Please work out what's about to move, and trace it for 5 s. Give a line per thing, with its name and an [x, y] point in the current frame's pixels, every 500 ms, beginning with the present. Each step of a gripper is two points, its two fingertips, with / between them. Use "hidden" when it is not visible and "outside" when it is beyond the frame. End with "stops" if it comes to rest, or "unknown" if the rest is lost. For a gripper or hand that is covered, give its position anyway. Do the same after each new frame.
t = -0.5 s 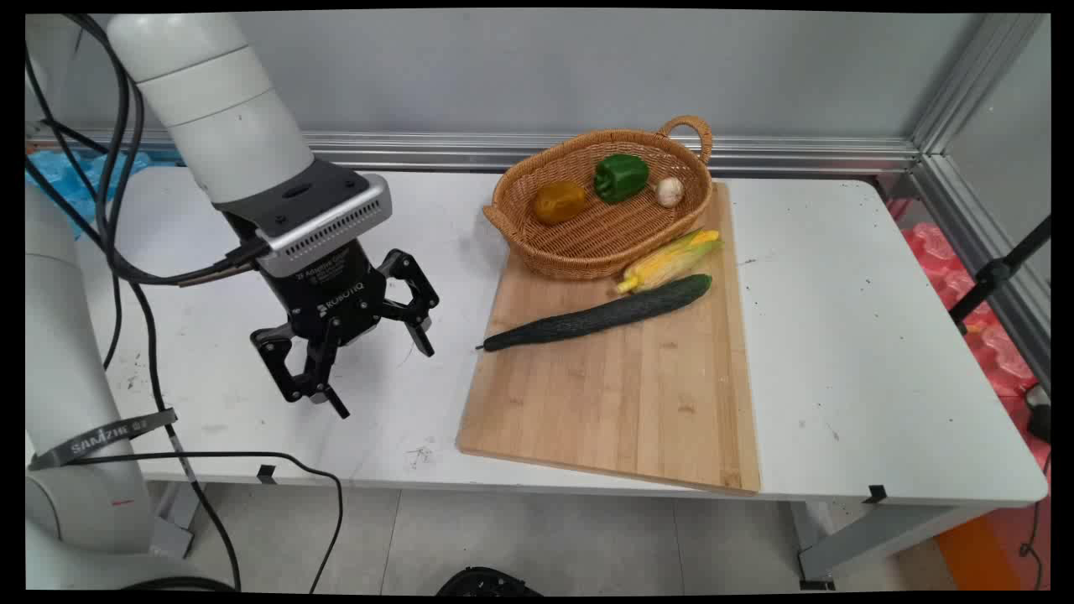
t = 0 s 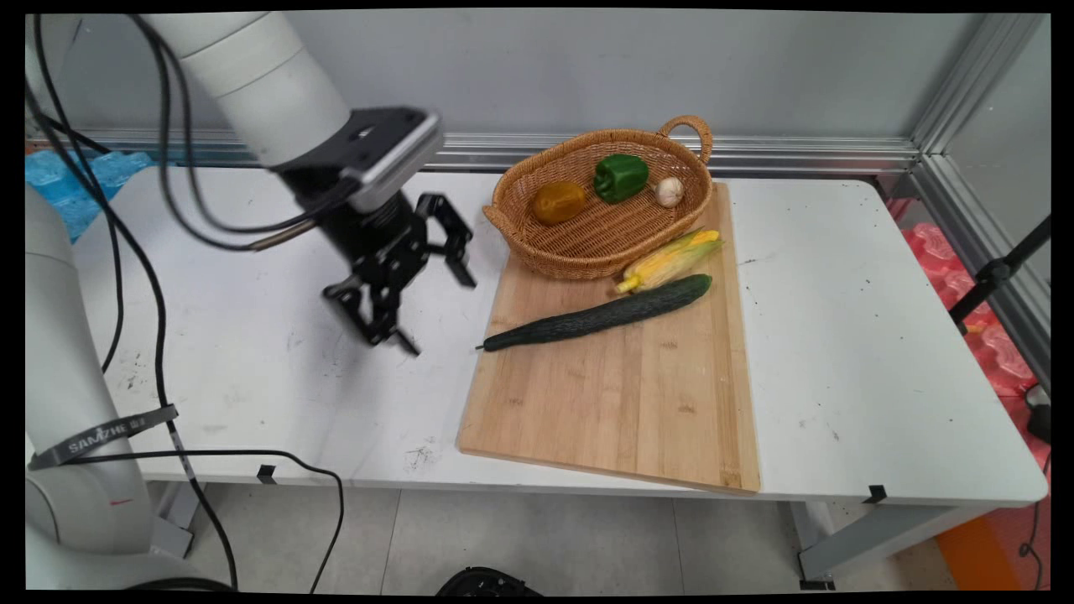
yellow-brown potato: [561, 201] [561, 201] [561, 201] [561, 201] [561, 201] [561, 202] [563, 206] [565, 197] [583, 183] [621, 210] [643, 263]
black two-finger gripper: [414, 352]/[472, 285] [461, 283]/[490, 218] [506, 217]/[507, 157] [535, 185]/[517, 147] [558, 187]/[537, 157] [572, 203]/[550, 174] [576, 214]/[557, 188] [580, 207]/[560, 182] [596, 196]/[576, 169] [628, 231]/[614, 194] [645, 286]/[637, 245]

